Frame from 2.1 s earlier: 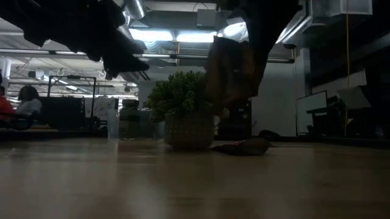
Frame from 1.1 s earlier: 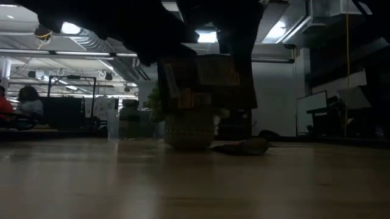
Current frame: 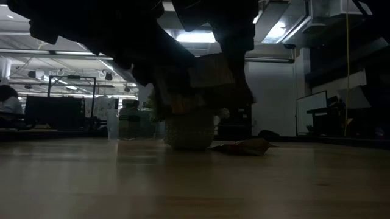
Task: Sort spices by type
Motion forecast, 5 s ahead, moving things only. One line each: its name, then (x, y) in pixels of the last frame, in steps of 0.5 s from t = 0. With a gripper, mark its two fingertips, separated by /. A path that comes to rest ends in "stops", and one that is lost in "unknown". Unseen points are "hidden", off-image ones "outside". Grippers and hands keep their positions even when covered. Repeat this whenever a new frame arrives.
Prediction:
brown spice packet with label: (204, 84) (195, 84) (192, 82) (194, 66) (203, 37) (208, 26) (210, 23) (210, 22) (211, 20) hidden hidden
robot's left gripper: (194, 77)/(195, 63) (188, 87)/(188, 80) (187, 84)/(187, 82) (185, 68)/(184, 66) (193, 41)/(193, 39) (199, 30)/(199, 27) (200, 25)/(200, 22) (201, 26)/(201, 22) (201, 25)/(201, 19) (195, 39)/(194, 32) (193, 46)/(192, 40)
robot's right gripper: (234, 64)/(234, 64) (224, 62)/(224, 63) (213, 53)/(213, 56) (223, 37)/(224, 48) outside outside/(260, 7) outside/(247, 12) outside/(239, 8) (232, 8)/(231, 15) (253, 6)/(252, 7) outside

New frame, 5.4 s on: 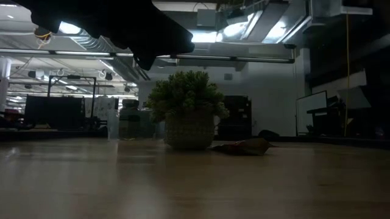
robot's left gripper: (193, 46)/(192, 40) (193, 46)/(192, 39) (193, 46)/(192, 39) (193, 46)/(192, 39) (193, 46)/(192, 39) (193, 46)/(192, 39) (193, 46)/(192, 39) (193, 46)/(192, 39) (193, 46)/(192, 39) (193, 46)/(192, 39) (197, 41)/(197, 34)

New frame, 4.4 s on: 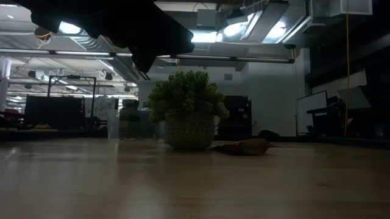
orange-brown spice packet: (243, 147) (243, 147) (243, 147) (243, 147) (243, 147) (243, 147) (247, 141) (252, 132) (258, 123) (278, 50) hidden
small green potted plant: (189, 110) (189, 110) (189, 110) (189, 110) (188, 111) (185, 111) (182, 112) (180, 112) stops
robot's left gripper: (193, 46)/(192, 39) (194, 44)/(194, 37) (236, 46)/(237, 42) (263, 92)/(267, 93) (256, 108)/(264, 115) (250, 125)/(257, 136) (245, 136)/(248, 144) (237, 141)/(239, 144) (252, 130)/(252, 130) (273, 36)/(273, 36) outside
robot's right gripper: outside outside outside outside/(336, 7) outside outside outside outside outside outside outside

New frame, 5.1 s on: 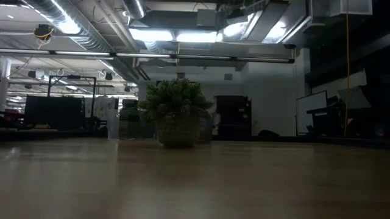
robot's left gripper: outside outside outside outside outside (194, 44)/(195, 37) (187, 68)/(190, 63) (192, 63)/(196, 57) stops

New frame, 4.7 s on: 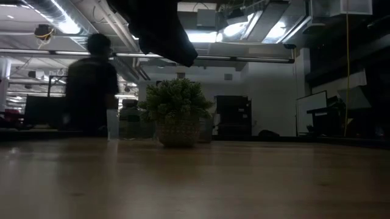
robot's left gripper: (192, 63)/(195, 57) (192, 63)/(195, 58) (192, 63)/(195, 57) (190, 38)/(192, 30) outside outside outside (110, 31)/(106, 23) (101, 35)/(97, 28) (101, 38)/(96, 30) (100, 42)/(96, 35)
robot's right gripper: outside outside outside outside outside outside outside outside outside (336, 20)/(324, 36) (319, 41)/(310, 54)

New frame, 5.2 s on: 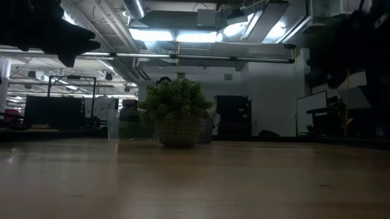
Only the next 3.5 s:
robot's left gripper: (100, 45)/(96, 38) (100, 45)/(96, 38) (100, 47)/(95, 40) (94, 69)/(90, 64) (93, 74)/(89, 68) (99, 59)/(96, 53) (101, 47)/(97, 39) (103, 54)/(99, 47)
robot's right gripper: (315, 47)/(307, 59) (315, 55)/(308, 66) (308, 55)/(302, 64) stops

